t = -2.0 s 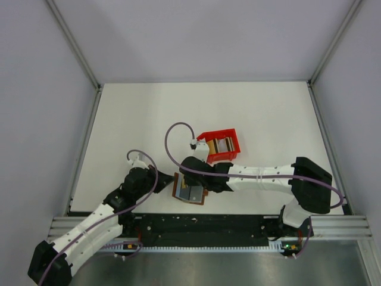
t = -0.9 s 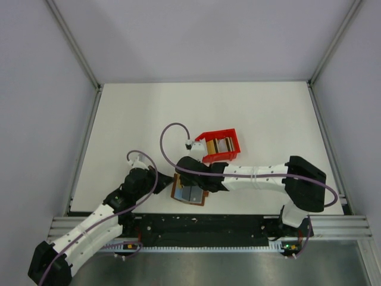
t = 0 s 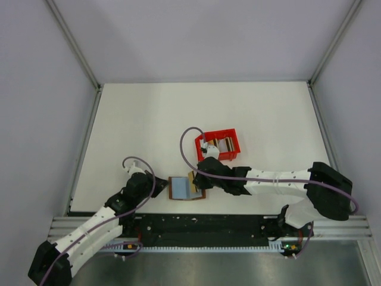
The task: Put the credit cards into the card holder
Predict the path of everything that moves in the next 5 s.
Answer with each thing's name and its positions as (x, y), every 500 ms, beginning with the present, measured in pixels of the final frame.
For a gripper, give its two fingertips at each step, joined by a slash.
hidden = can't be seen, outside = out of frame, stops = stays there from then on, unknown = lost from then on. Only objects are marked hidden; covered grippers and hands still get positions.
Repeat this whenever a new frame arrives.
gold credit card with black stripe: (193, 182) (191, 187) (191, 188) (190, 187) (188, 185) (186, 183) (182, 184) (186, 185) (184, 185) (181, 186) (178, 187)
robot's right gripper: (194, 181)/(194, 181) (192, 186)/(192, 186) (193, 185)/(193, 185) (190, 185)/(190, 185) (190, 182)/(190, 182) (187, 182)/(187, 182) (183, 184)/(184, 184) (187, 182)/(193, 181) (180, 187)/(186, 186) (178, 186)/(184, 185) (203, 174)/(210, 172)

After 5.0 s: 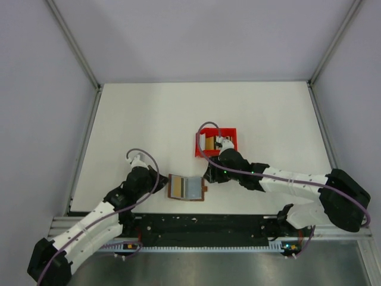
brown leather card holder: (186, 188) (188, 189) (190, 191) (192, 191) (196, 184) (195, 185) (195, 183) (196, 186) (195, 185) (195, 184) (198, 187)
gold credit card with black stripe: (178, 187) (181, 187) (183, 187) (186, 185) (190, 177) hidden hidden hidden hidden hidden hidden
robot's left gripper: (168, 179)/(168, 179) (169, 173)/(169, 173) (176, 171)/(176, 171) (183, 175)/(183, 175) (189, 168)/(192, 168) (188, 170)/(193, 170) (180, 171)/(190, 171) (197, 173)/(197, 173) (193, 167)/(197, 168) (185, 174)/(187, 173) (195, 186)/(196, 186)
robot's right gripper: (204, 176)/(212, 174) (212, 181)/(219, 179) (211, 183)/(218, 179) (207, 190)/(212, 185) (208, 193)/(213, 190) (211, 195)/(216, 192) (210, 195)/(214, 191) (203, 196)/(208, 192) stops

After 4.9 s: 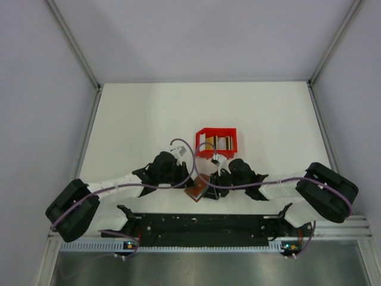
brown leather card holder: (198, 187) (200, 187) (200, 186) (197, 184) (198, 183) (201, 180) (202, 179) (204, 179) (207, 181) (209, 182) (213, 183)
robot's left gripper: (195, 184)/(195, 184) (194, 185)/(194, 185) (195, 183)/(195, 183) (194, 181)/(194, 181) (192, 178)/(192, 178) (190, 180)/(190, 180) (199, 179)/(199, 179) (199, 181)/(199, 181) (200, 181)/(200, 181) (205, 183)/(205, 183) (209, 184)/(209, 184)
robot's right gripper: (203, 195)/(207, 191) (206, 189)/(211, 185) (206, 196)/(212, 189) (203, 192)/(208, 186) (205, 188)/(206, 188) (206, 185)/(206, 185) (209, 184)/(209, 183) (210, 181)/(210, 181) (209, 180)/(209, 180) (210, 178)/(210, 178) (208, 183)/(213, 179)

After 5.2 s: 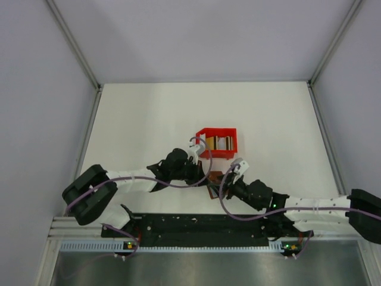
brown leather card holder: (215, 184) (217, 185) (214, 185) (210, 187) (206, 188) (205, 186) (216, 181) (234, 176) (234, 177) (223, 179) (215, 181)
robot's left gripper: (209, 182)/(209, 182) (189, 172)/(189, 172) (194, 177)/(194, 177) (198, 186)/(199, 186) (197, 186)/(198, 186) (196, 183)/(196, 183) (184, 177)/(188, 177) (183, 176)/(186, 176) (179, 171)/(183, 171) (166, 176)/(169, 176) (167, 177)/(172, 176)
robot's right gripper: (210, 182)/(217, 176) (224, 178)/(236, 175) (217, 185)/(226, 183) (212, 183)/(218, 182) (211, 187)/(214, 186) (210, 188)/(210, 188) (221, 178)/(221, 178) (244, 170)/(244, 170) (238, 174)/(238, 174) (217, 178)/(217, 178) (203, 179)/(211, 176)

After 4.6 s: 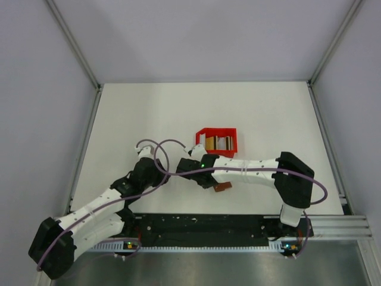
brown leather card holder: (220, 179) (214, 181) stops
robot's left gripper: (166, 176)/(169, 175) (170, 178)/(175, 177) (195, 170)/(199, 169) (202, 172)/(206, 172) (202, 175)/(206, 174) (204, 178)/(209, 178) stops
robot's right gripper: (211, 180)/(215, 178) (211, 175)/(219, 172) (222, 175)/(229, 173) (220, 176)/(225, 174) (218, 171)/(223, 170) (219, 173)/(223, 172) (220, 173)/(223, 173) (221, 174)/(221, 174) (218, 177)/(218, 177) (215, 177)/(215, 177) (213, 177)/(213, 177)

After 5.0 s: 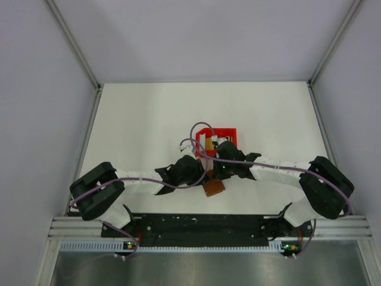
brown leather card holder: (213, 182) (213, 184) (211, 185) (207, 185) (199, 189) stops
robot's left gripper: (206, 179)/(210, 178) (206, 179)/(210, 178) (206, 179)/(210, 178) (202, 180)/(206, 179) (198, 183)/(202, 182) (191, 191)/(195, 190) (193, 189)/(197, 188) (195, 189)/(197, 188) (197, 189)/(198, 188) (199, 188)/(199, 188) (201, 188)/(201, 188)
robot's right gripper: (213, 177)/(213, 177) (214, 179)/(214, 179) (214, 180)/(214, 180) (208, 179)/(208, 179) (199, 185)/(199, 185) (196, 184)/(196, 184) (196, 184)/(196, 184) (197, 184)/(197, 184) (197, 183)/(197, 183) (198, 182)/(198, 182) (199, 181)/(199, 181)

